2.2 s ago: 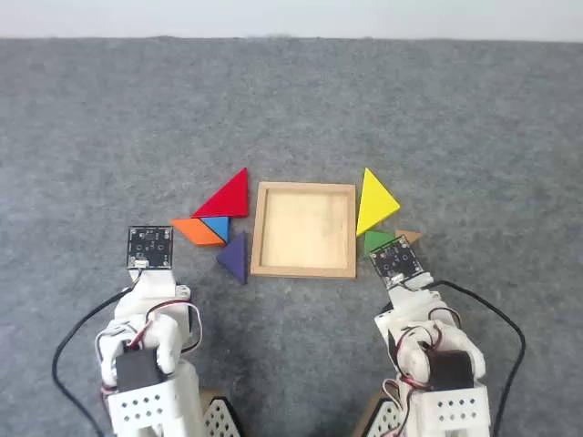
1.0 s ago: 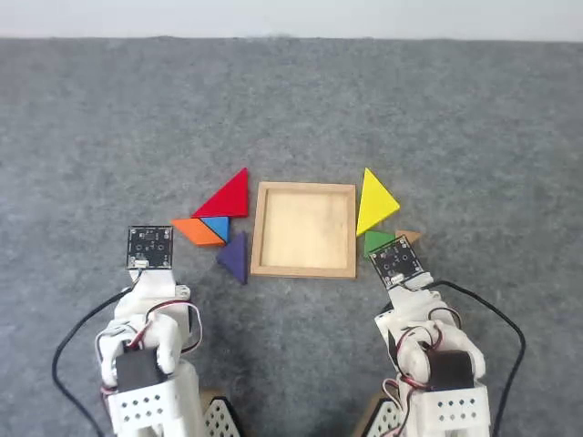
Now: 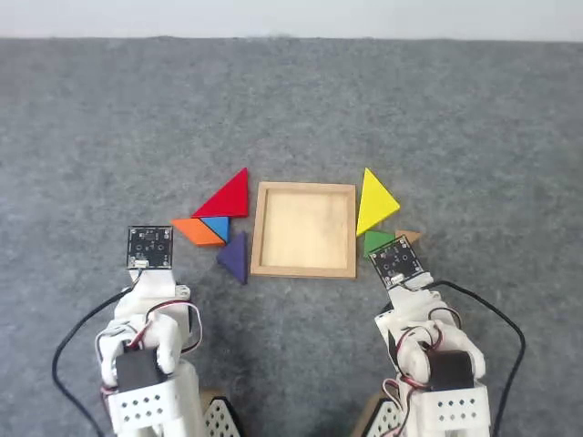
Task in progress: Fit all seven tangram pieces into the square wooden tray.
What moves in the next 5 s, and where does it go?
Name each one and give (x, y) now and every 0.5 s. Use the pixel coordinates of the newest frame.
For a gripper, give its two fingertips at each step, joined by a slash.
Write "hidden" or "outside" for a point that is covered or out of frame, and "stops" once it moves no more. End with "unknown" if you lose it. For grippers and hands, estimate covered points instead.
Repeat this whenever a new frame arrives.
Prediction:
right gripper: (404, 311)/(414, 307) (404, 311)/(414, 307) (404, 311)/(414, 307) (404, 310)/(413, 304) (413, 271)/(423, 265) (377, 269)/(402, 255) (356, 261)/(395, 242) (369, 242)/(405, 229) (381, 223)/(416, 217) (375, 212)/(413, 212) (368, 203)/(406, 208)

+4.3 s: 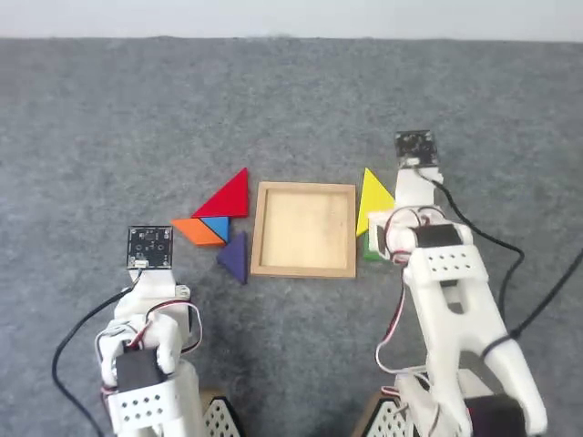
large yellow triangle: (374, 203) (376, 203) (378, 202) (379, 202) (380, 202) (381, 204) (382, 206) (382, 208) (383, 200) (335, 207) (291, 225)
green square: (379, 246) (379, 246) (379, 246) (379, 247) (380, 248) (381, 249) (383, 253) stops
right gripper: (378, 216)/(415, 214) (371, 207)/(409, 210) (363, 198)/(403, 206) (363, 199)/(401, 205) (365, 201)/(401, 205) (366, 203)/(401, 205) (367, 205)/(402, 206) (367, 208)/(402, 207) (368, 200)/(402, 198) (318, 209)/(352, 202) (274, 229)/(309, 218)

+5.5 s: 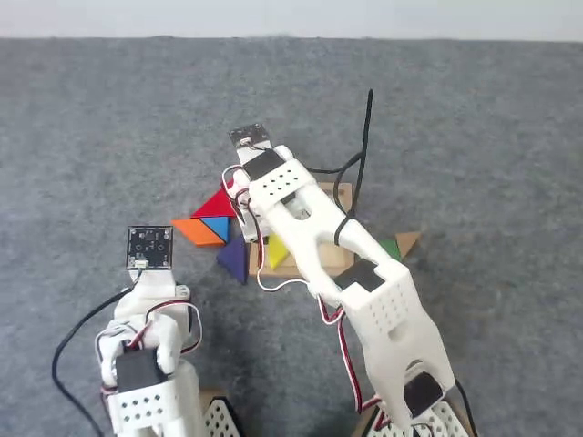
left gripper: (158, 308)/(167, 308) (158, 308)/(167, 308) (158, 308)/(167, 308) (158, 308)/(167, 308) (158, 308)/(167, 308) (159, 305)/(169, 306) (178, 266)/(194, 277) (203, 215)/(226, 239) (213, 192)/(241, 222) (213, 186)/(244, 215) (211, 183)/(255, 205)
right gripper: (261, 237)/(296, 224) (258, 235)/(297, 220) (299, 244)/(313, 234) (285, 249)/(298, 240) (287, 241)/(299, 232) (358, 206)/(369, 201) (400, 198)/(411, 195) (417, 204)/(428, 202) (425, 205)/(436, 204) stops

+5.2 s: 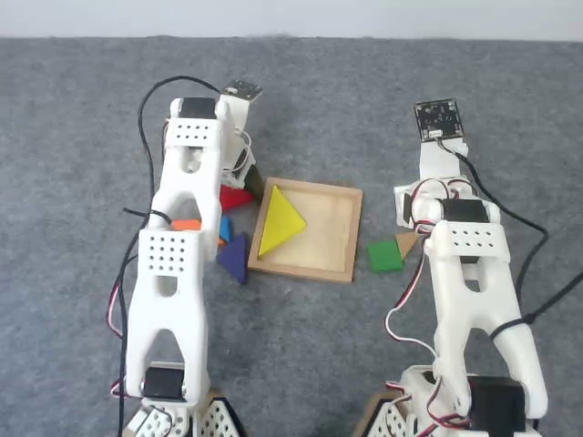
large yellow triangle: (280, 222) (282, 222) (284, 221) (285, 221) (285, 221) (285, 221) (287, 222) (290, 224) (293, 229) (300, 234) (300, 234)
large red triangle: (229, 190) (231, 189) (233, 188) (235, 186) (236, 185) (237, 184) (238, 185) (237, 187) (236, 189) (240, 185) (242, 185)
square wooden tray: (307, 229) (309, 230) (311, 231) (311, 232) (311, 232) (312, 232) (313, 233) (316, 235) (321, 237) (326, 239) (326, 239)
left gripper: (210, 182)/(261, 200) (211, 181)/(265, 197) (212, 179)/(268, 193) (213, 176)/(266, 188) (214, 172)/(264, 182) (221, 171)/(262, 181) (224, 174)/(269, 187) (221, 182)/(275, 204) (220, 199)/(270, 230) (228, 174)/(265, 201) (215, 153)/(244, 164)

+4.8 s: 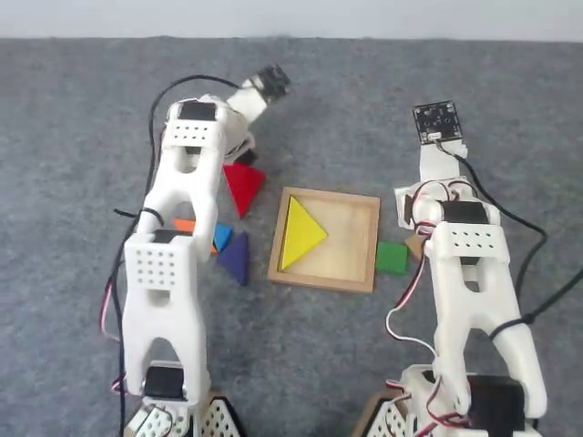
large red triangle: (241, 184) (243, 187) (240, 191) (240, 192) (240, 195) (241, 209) (240, 214) (240, 214) (240, 214) (240, 208) (240, 207)
left gripper: (221, 153)/(251, 166) (205, 152)/(234, 161) (193, 171)/(211, 180) (193, 178)/(209, 192) (207, 166)/(225, 173) (205, 186)/(219, 197) (202, 192)/(224, 216) (221, 186)/(223, 221) (231, 193)/(229, 229) (233, 193)/(234, 228) (233, 191)/(235, 227)

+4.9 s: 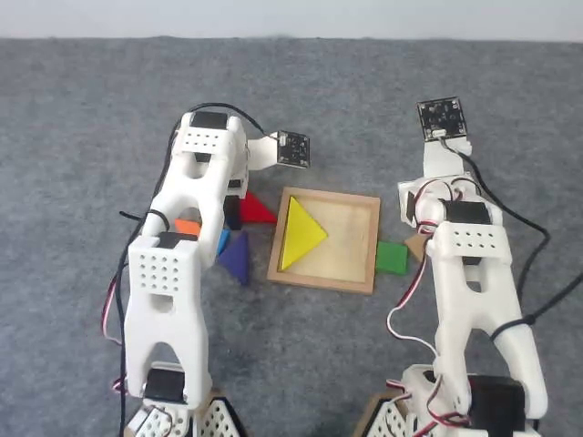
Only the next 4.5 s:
large red triangle: (240, 208) (240, 205) (241, 198) (246, 192) (261, 197) (292, 198) (323, 199) (345, 210) (354, 218) (356, 218)
left gripper: (233, 191)/(235, 228) (233, 188)/(236, 226) (233, 181)/(240, 218) (234, 177)/(247, 212) (252, 182)/(275, 217) (281, 187)/(310, 206) (310, 191)/(344, 196) (331, 201)/(367, 202) (340, 207)/(378, 207) (340, 202)/(388, 200)
right gripper: (429, 203)/(440, 202) (429, 203)/(440, 202) (429, 203)/(440, 202) (432, 203)/(443, 202) (432, 203)/(443, 202) (450, 203)/(461, 204) (469, 204)/(480, 206) (476, 204)/(487, 207) stops

